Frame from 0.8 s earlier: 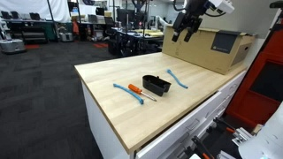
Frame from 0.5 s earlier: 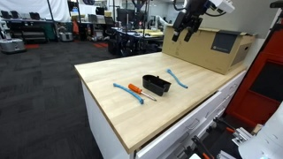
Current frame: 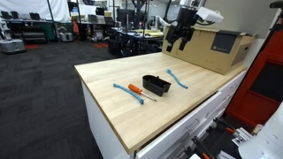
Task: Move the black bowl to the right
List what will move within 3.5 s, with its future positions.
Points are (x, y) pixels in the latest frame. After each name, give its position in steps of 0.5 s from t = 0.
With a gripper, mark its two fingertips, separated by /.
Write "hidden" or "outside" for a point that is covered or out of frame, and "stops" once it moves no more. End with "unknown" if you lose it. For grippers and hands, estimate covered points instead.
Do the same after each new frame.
black bowl: (157, 85) (157, 85) (157, 85) (157, 85) (160, 85) (164, 84) (170, 83) (170, 83)
robot gripper: (168, 51)/(181, 50) (156, 68)/(166, 65) (150, 78)/(154, 76) (146, 84)/(147, 84) (150, 84)/(151, 83) (154, 83)/(155, 83) (160, 82)/(161, 82) (156, 79)/(157, 78)

